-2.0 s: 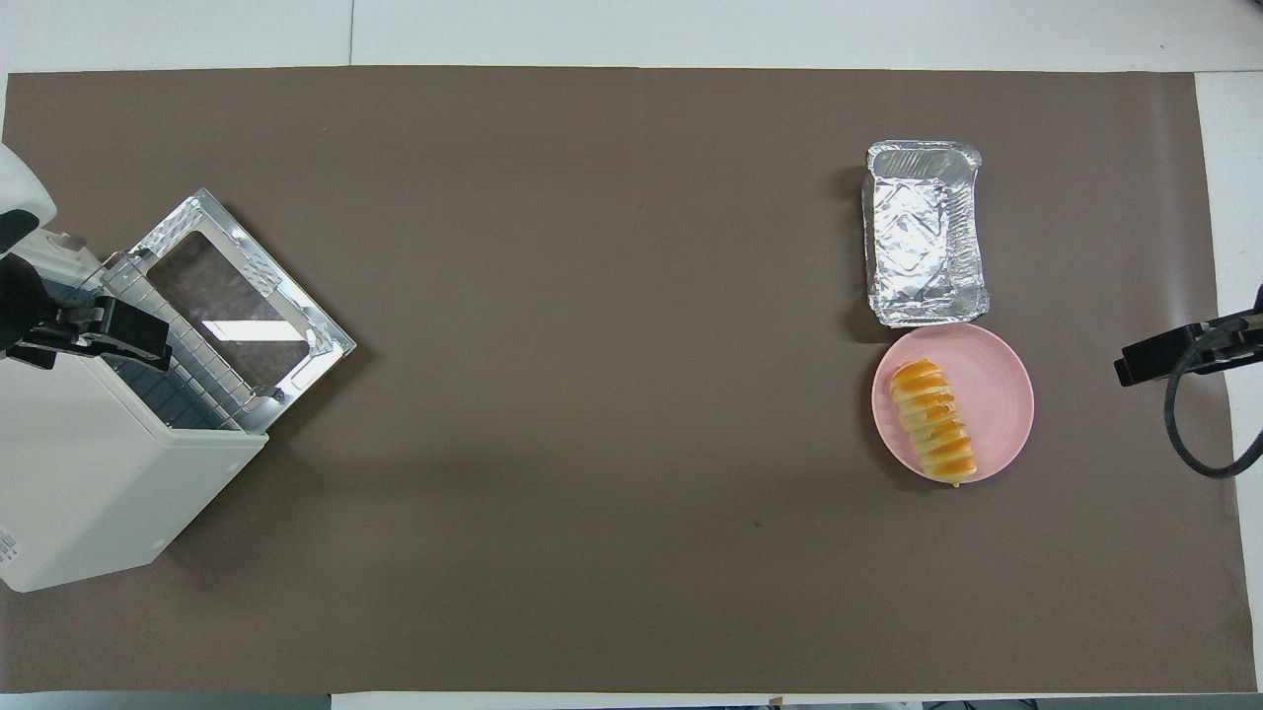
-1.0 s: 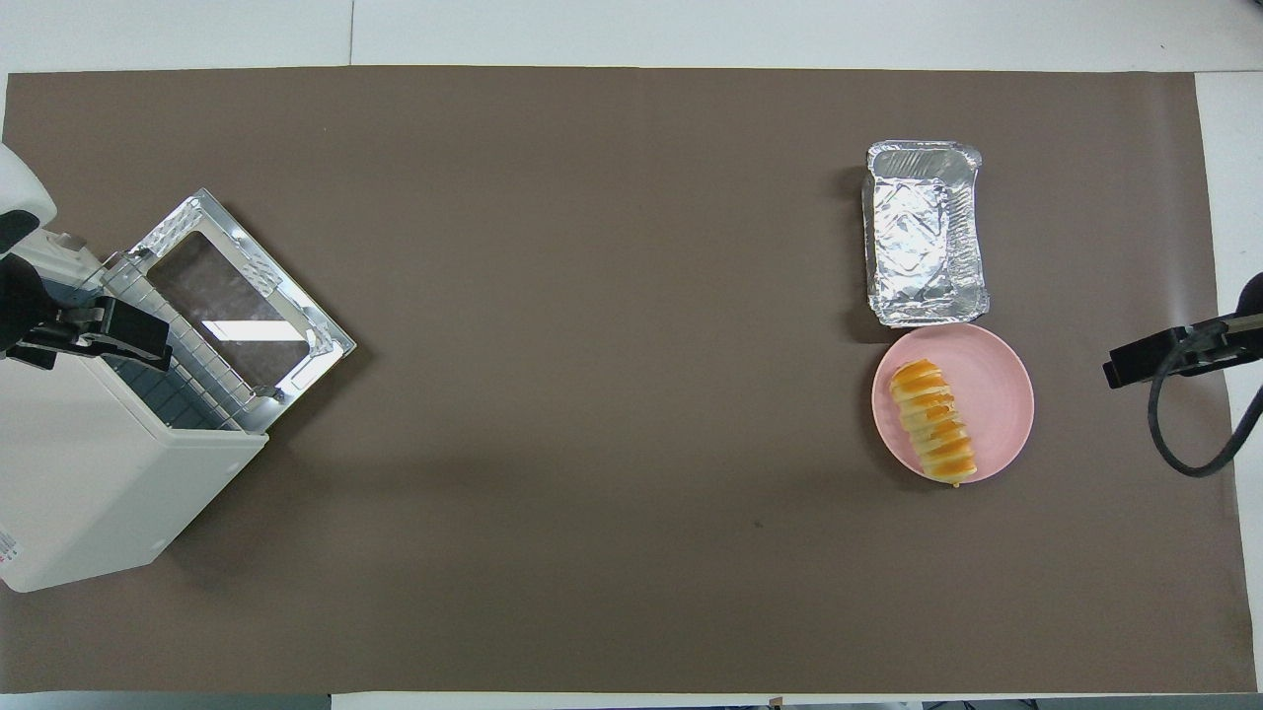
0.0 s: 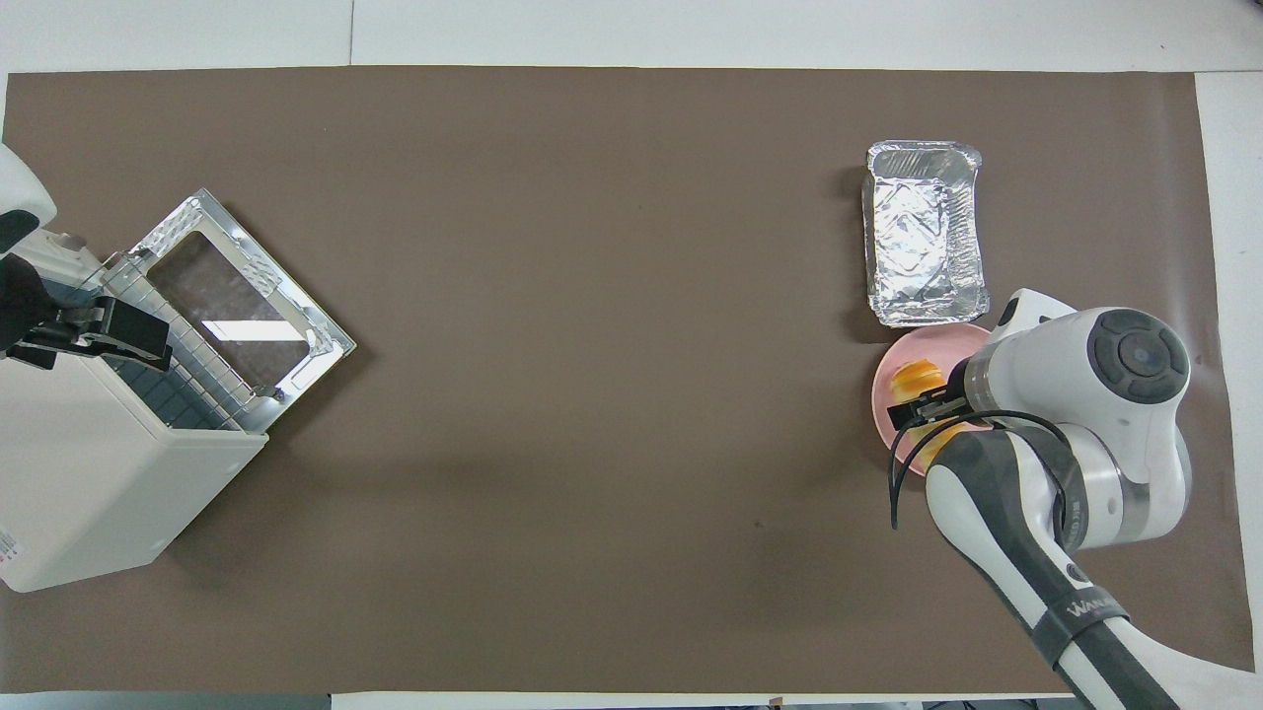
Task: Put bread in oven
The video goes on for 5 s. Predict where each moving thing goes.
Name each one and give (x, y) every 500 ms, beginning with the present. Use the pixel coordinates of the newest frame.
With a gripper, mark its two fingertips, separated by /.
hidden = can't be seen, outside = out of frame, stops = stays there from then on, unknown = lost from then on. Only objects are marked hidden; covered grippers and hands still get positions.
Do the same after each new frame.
golden ridged bread roll: (931, 420) (931, 420) (930, 418) (961, 393) (966, 309) (954, 255) (911, 230) stops
robot's right gripper: (969, 390)/(903, 413) (960, 390)/(897, 412) (933, 398)/(917, 404) (956, 380)/(949, 383) (983, 275)/(974, 277) (945, 215)/(938, 217) (912, 208)/(906, 210) (956, 206)/(908, 214) (1029, 188)/(957, 203) (1001, 213)/(948, 224) (967, 223)/(965, 224)

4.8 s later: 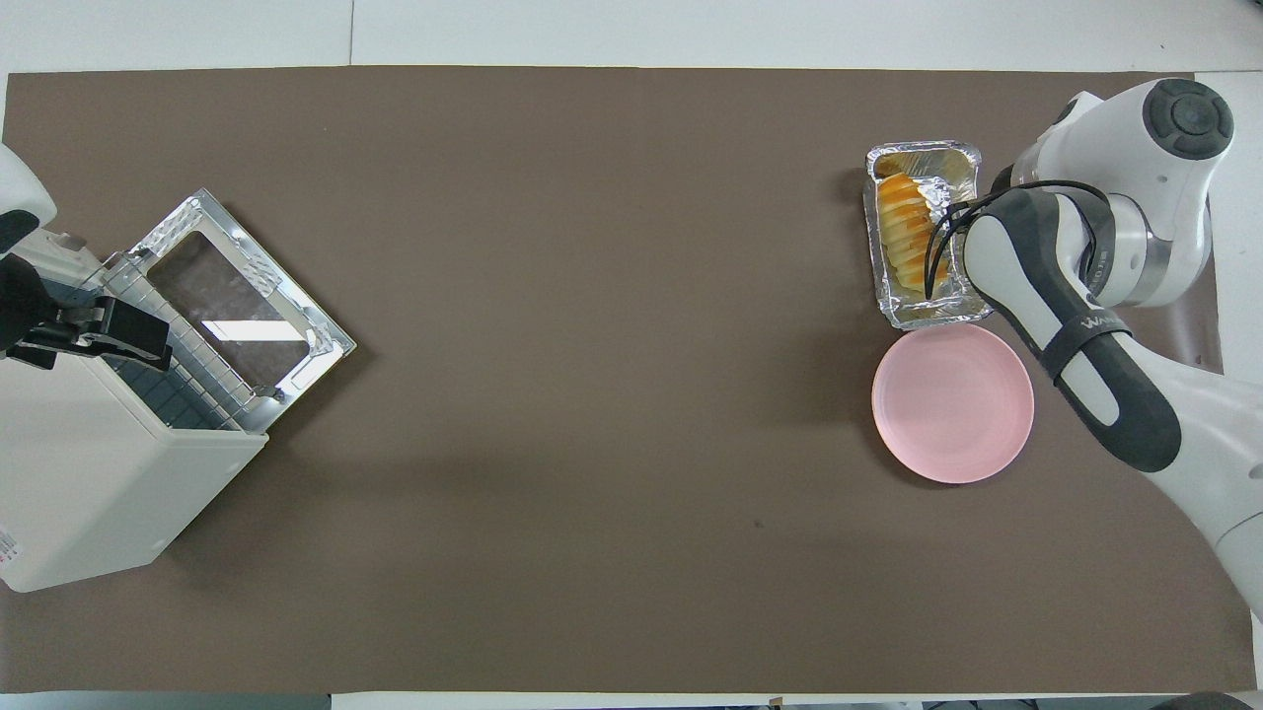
golden ridged bread roll: (910, 233) (910, 235) (878, 237) (635, 302) (543, 356) (523, 395) stops
aluminium foil tray: (929, 235) (928, 235) (898, 235) (635, 306) (540, 362) (524, 402) stops
robot's left gripper: (151, 351)/(39, 351) (151, 351)/(39, 351) (151, 351)/(39, 351) (151, 351)/(39, 351) (151, 351)/(39, 351) (151, 351)/(39, 351) (151, 351)/(39, 350) (147, 348)/(33, 347) (290, 266)/(191, 287) (515, 257)/(440, 278) (582, 287)/(515, 306)
robot's right gripper: (978, 222)/(958, 226) (968, 223)/(967, 223) (908, 219)/(906, 219) (660, 303)/(658, 303) (585, 363)/(584, 363) (579, 391)/(576, 391) (633, 373)/(574, 367) (878, 270)/(795, 270) (1062, 271)/(979, 284) (1188, 345)/(1085, 368) (1216, 353)/(1111, 375)

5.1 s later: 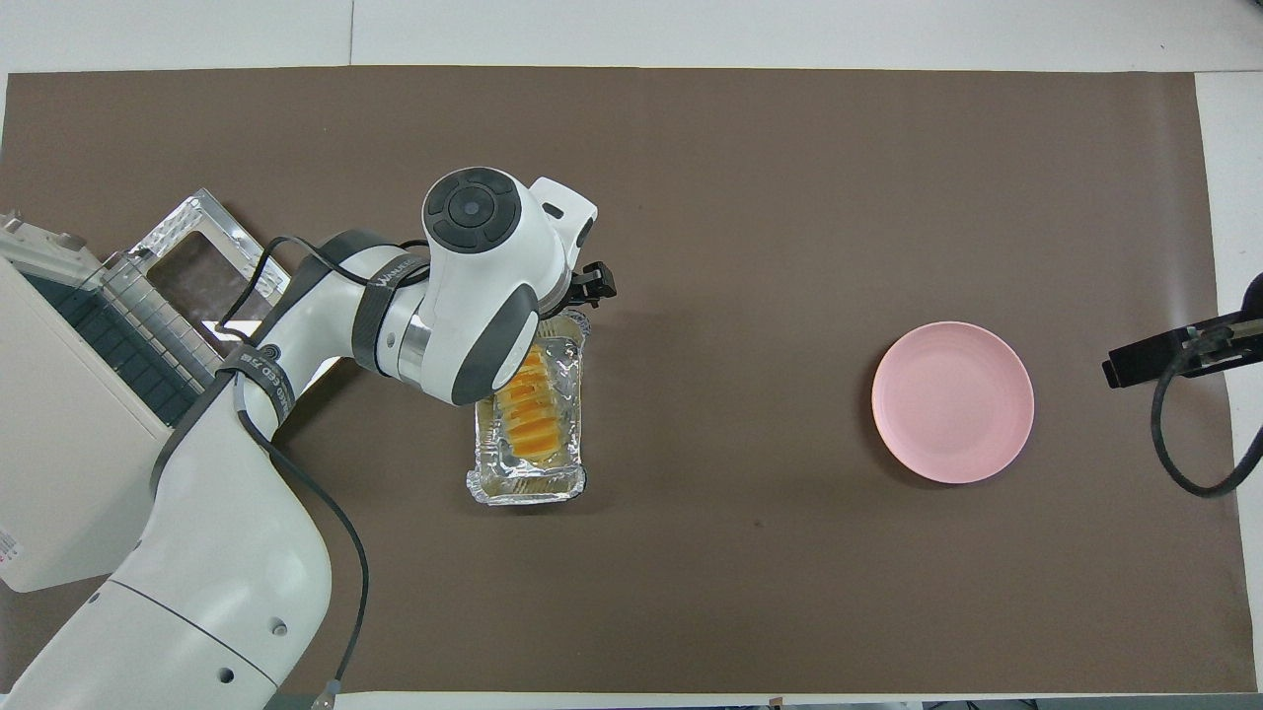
golden ridged bread roll: (525, 398) (525, 398) (525, 398) (525, 398) (525, 399) (526, 400) (489, 376) (396, 331) (306, 313) (237, 316) (168, 319)
aluminium foil tray: (529, 406) (529, 406) (529, 406) (529, 406) (529, 406) (530, 408) (488, 384) (394, 340) (308, 321) (242, 321) (175, 321)
robot's left gripper: (586, 292)/(517, 311) (593, 291)/(523, 309) (590, 352)/(512, 366) (598, 358)/(524, 372) (614, 378)/(543, 388) (591, 385)/(564, 389) (560, 384)/(559, 384) (373, 268)/(372, 268) (209, 265)/(207, 266) (151, 277)/(150, 278) (139, 265)/(137, 266)

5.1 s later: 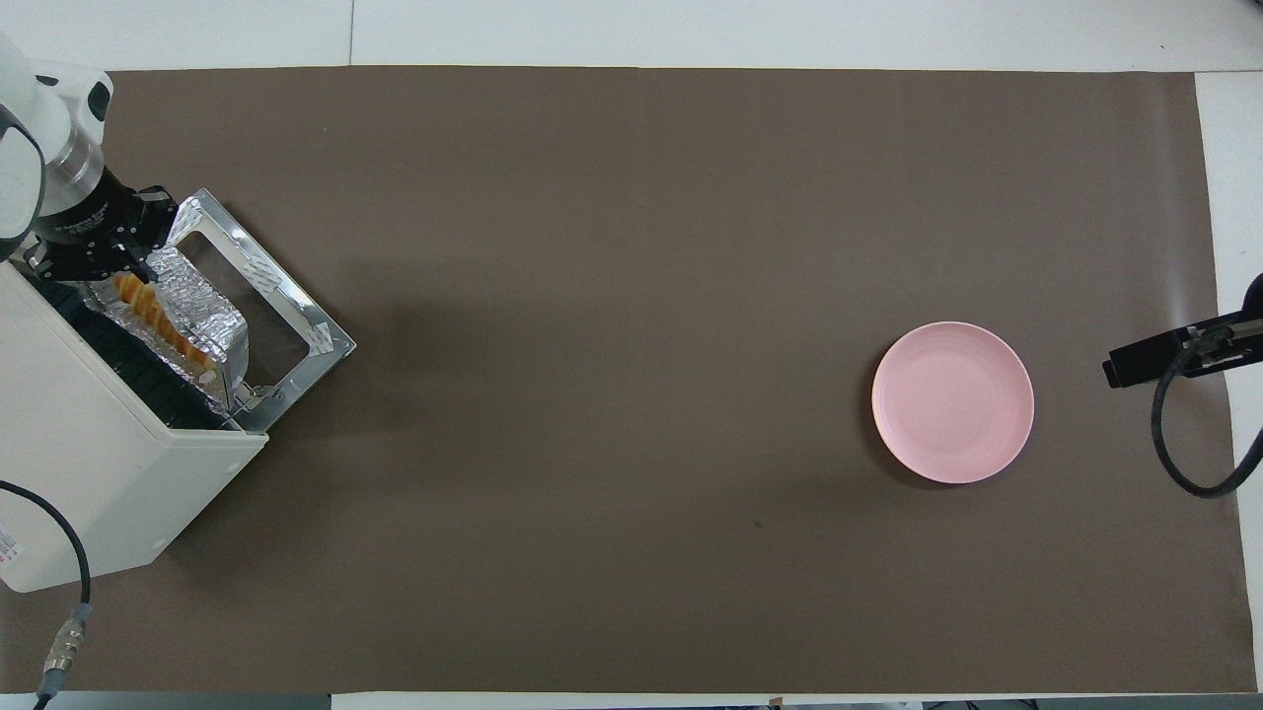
golden ridged bread roll: (158, 319) (152, 316) (150, 338) (154, 341) (135, 366) (131, 370) stops
aluminium foil tray: (166, 321) (160, 318) (154, 336) (154, 339) (140, 351) (135, 353) (131, 353) stops
robot's left gripper: (135, 266)/(134, 267) (117, 254)/(115, 254) (128, 280)/(127, 281) (166, 290)/(165, 290) (159, 315)/(157, 315) (143, 321)/(141, 321) (138, 322)/(134, 323) (146, 280)/(69, 306) (148, 258)/(49, 289) (51, 315)/outside (63, 334)/outside

